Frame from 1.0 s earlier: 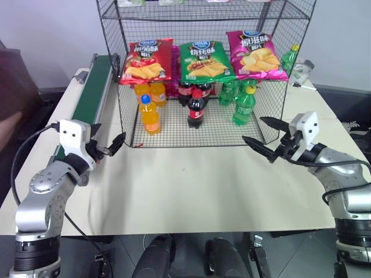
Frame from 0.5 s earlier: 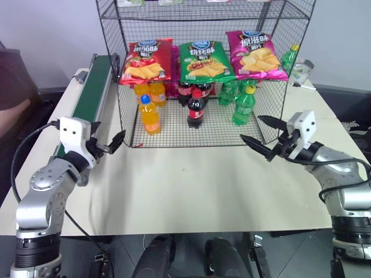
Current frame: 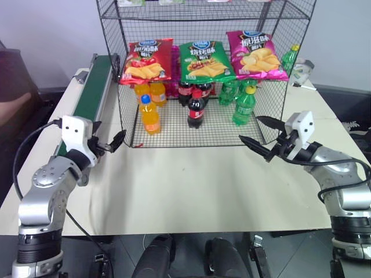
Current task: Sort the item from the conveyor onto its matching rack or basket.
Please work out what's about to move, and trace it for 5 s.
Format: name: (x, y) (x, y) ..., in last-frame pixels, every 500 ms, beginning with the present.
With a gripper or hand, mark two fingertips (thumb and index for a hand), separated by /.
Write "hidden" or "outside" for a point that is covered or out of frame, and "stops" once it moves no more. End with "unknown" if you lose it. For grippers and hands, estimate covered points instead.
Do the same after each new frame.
orange soda bottle with blue cap: (150, 116) (150, 115) (151, 115) (133, 97) (90, 60) (60, 50) (89, 51) (88, 60) (84, 69) (79, 81) (72, 94)
left gripper: (101, 121)/(126, 130) (101, 121)/(126, 129) (101, 121)/(126, 128) (101, 119)/(126, 126) (99, 116)/(125, 123) (91, 115)/(118, 121) (66, 116)/(97, 119) (43, 118)/(74, 118) (39, 125)/(71, 123) (43, 125)/(74, 124) (44, 125)/(74, 124)
right gripper: (239, 136)/(256, 118) (237, 136)/(254, 117) (235, 136)/(252, 117) (231, 135)/(248, 115) (228, 131)/(246, 111) (224, 129)/(242, 110) (218, 131)/(235, 111) (214, 134)/(230, 114) (211, 131)/(227, 111) (211, 132)/(226, 111) (208, 135)/(223, 114)
human hand: outside outside (148, 96)/(159, 87) (124, 72)/(134, 67) (68, 26)/(77, 31) (44, 27)/(53, 28) (75, 34)/(85, 34) (33, 38)/(43, 36) outside outside outside

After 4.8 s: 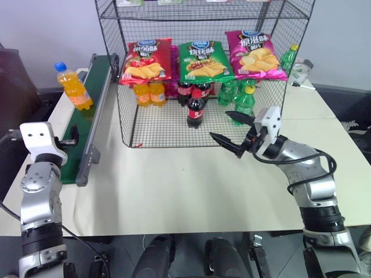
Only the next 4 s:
orange soda bottle with blue cap: (75, 88) (68, 103) (60, 117) (55, 121) (66, 109) (141, 123) (147, 117) stops
left gripper: (44, 126)/(75, 125) (44, 125)/(72, 123) (44, 125)/(68, 122) (41, 118)/(65, 114) (52, 100)/(79, 95) (132, 114)/(152, 114) (139, 109)/(157, 108) (139, 107)/(160, 106) (131, 110)/(156, 110)
right gripper: (209, 133)/(225, 112) (206, 138)/(220, 116) (203, 142)/(216, 120) (201, 145)/(214, 122) (203, 143)/(217, 120) (206, 137)/(220, 113) (209, 138)/(224, 114) (210, 138)/(225, 114) (208, 136)/(224, 111)

